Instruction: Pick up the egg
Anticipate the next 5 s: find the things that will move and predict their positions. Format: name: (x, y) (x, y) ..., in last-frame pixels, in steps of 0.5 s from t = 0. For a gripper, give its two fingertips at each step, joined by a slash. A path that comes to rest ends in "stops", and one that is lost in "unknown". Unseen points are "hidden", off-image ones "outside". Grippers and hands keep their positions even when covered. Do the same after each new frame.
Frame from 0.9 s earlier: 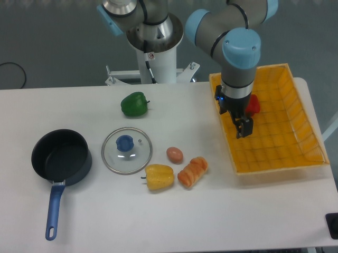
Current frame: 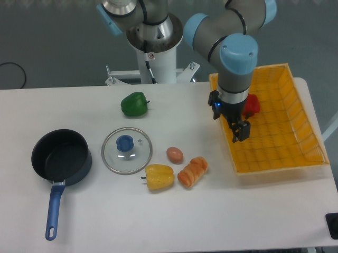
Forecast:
gripper: (235, 139)/(218, 118) (222, 145)/(199, 128) (188, 156)/(175, 133) (181, 157)/(173, 133) (178, 159)/(171, 135) (178, 163)/(171, 139) (179, 163)/(172, 141) (177, 164)/(171, 145) (176, 163)/(171, 147) (176, 161)/(172, 148) (176, 160)/(172, 149)

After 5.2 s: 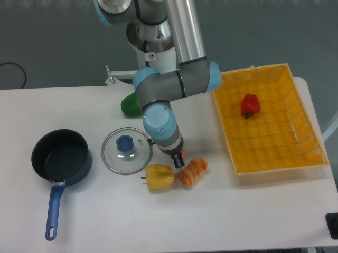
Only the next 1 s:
brown egg: (178, 153) (184, 150) (200, 147)
gripper: (178, 159)/(174, 149) (187, 156)/(182, 147) (205, 154)/(198, 145)

